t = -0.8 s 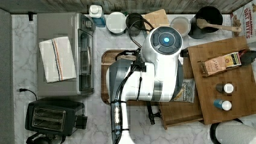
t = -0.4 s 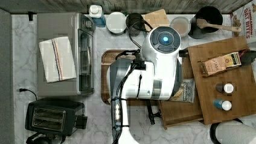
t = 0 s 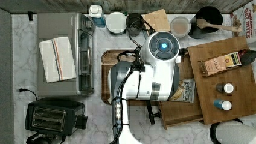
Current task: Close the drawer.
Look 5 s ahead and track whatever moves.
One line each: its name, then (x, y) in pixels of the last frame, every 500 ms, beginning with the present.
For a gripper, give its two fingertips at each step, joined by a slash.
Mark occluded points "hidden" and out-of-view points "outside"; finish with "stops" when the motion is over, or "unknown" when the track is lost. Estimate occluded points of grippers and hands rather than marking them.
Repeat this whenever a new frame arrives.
wooden drawer with black handle: (179, 89) (179, 89) (179, 89) (179, 89) (179, 89) (179, 89) (179, 89) (180, 89) (183, 88) (192, 86) (206, 83)
bag of potato chips: (178, 90) (178, 90) (178, 90) (178, 90) (178, 90) (178, 90) (178, 90) (178, 90) (181, 90) (191, 88) (198, 86)
gripper: (148, 63)/(145, 61) (147, 64)/(144, 62) (139, 73)/(136, 73) (138, 80)/(134, 80) (132, 86)/(129, 87) (135, 89)/(131, 90) (138, 93)/(135, 94) (143, 97)/(140, 98) (148, 97)/(145, 98) (156, 95)/(153, 96) (172, 88)/(169, 89)

